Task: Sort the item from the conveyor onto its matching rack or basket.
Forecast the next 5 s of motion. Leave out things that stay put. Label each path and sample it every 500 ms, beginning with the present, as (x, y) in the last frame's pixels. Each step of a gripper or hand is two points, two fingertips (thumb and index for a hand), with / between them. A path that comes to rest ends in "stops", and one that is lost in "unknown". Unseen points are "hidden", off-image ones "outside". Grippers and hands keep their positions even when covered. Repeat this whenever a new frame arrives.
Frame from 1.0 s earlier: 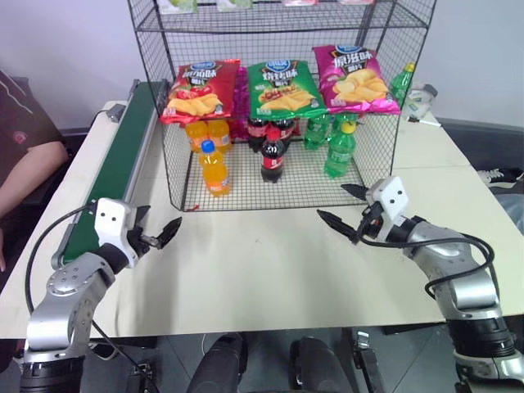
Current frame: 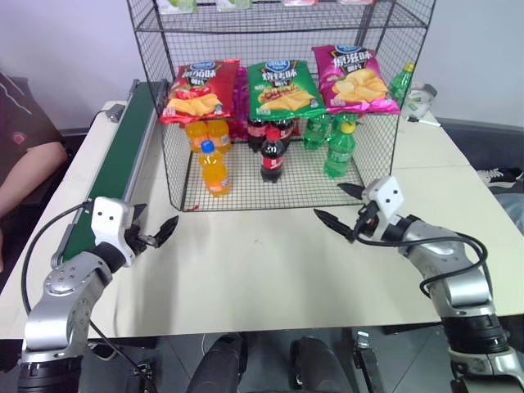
orange soda bottle with blue cap: (215, 170) (215, 170) (215, 170) (201, 159) (144, 105) (129, 70) (131, 73) (129, 82) (124, 90) (120, 100) (114, 112)
left gripper: (147, 204)/(178, 215) (143, 204)/(176, 214) (139, 203)/(173, 213) (128, 202)/(165, 209) (87, 197)/(141, 199) (34, 195)/(102, 191) (43, 200)/(107, 197) (50, 205)/(113, 204) (59, 201)/(118, 202) (52, 207)/(113, 205) (48, 205)/(111, 204)
right gripper: (314, 209)/(337, 184) (309, 206)/(333, 182) (306, 204)/(330, 180) (302, 203)/(327, 179) (299, 204)/(322, 180) (289, 206)/(313, 183) (288, 201)/(314, 177) (288, 201)/(314, 178) (285, 199)/(310, 176) (273, 210)/(296, 184) (262, 219)/(282, 191)
human hand on the right: outside outside outside (189, 132)/(203, 130) (130, 79)/(142, 73) (115, 47)/(126, 40) (105, 43)/(119, 31) outside outside outside outside
human hand on the left: (2, 271)/(0, 274) (5, 269)/(0, 273) (9, 269)/(1, 272) (11, 269)/(1, 272) (6, 269)/(0, 272) (3, 269)/(0, 273) (4, 269)/(0, 273) (3, 267)/(0, 271) (7, 264)/(0, 269) stops

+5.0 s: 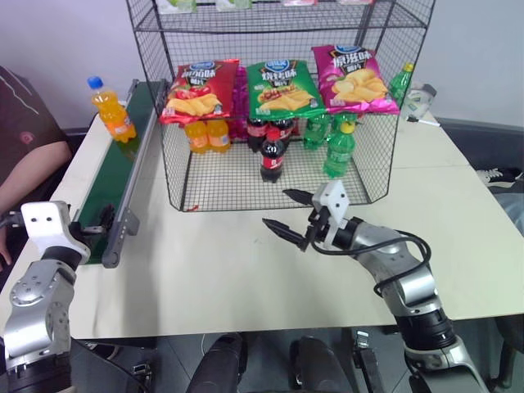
orange soda bottle with blue cap: (114, 112) (107, 124) (100, 138) (93, 154) (85, 169) (77, 185) (69, 201) (101, 196) (157, 182) (213, 168) (212, 169)
left gripper: (48, 205)/(111, 204) (43, 207)/(106, 205) (40, 206)/(104, 204) (41, 205)/(105, 203) (41, 203)/(101, 201) (40, 197)/(92, 195) (39, 192)/(83, 189) (76, 183)/(115, 180) (136, 169)/(169, 168) (196, 156)/(224, 156) (186, 151)/(217, 154)
right gripper: (262, 219)/(282, 191) (260, 218)/(280, 190) (259, 217)/(279, 189) (259, 216)/(280, 189) (260, 217)/(280, 189) (260, 218)/(280, 191) (260, 220)/(280, 193) (262, 218)/(283, 192) (266, 215)/(287, 189) (269, 212)/(292, 186) (271, 212)/(294, 185)

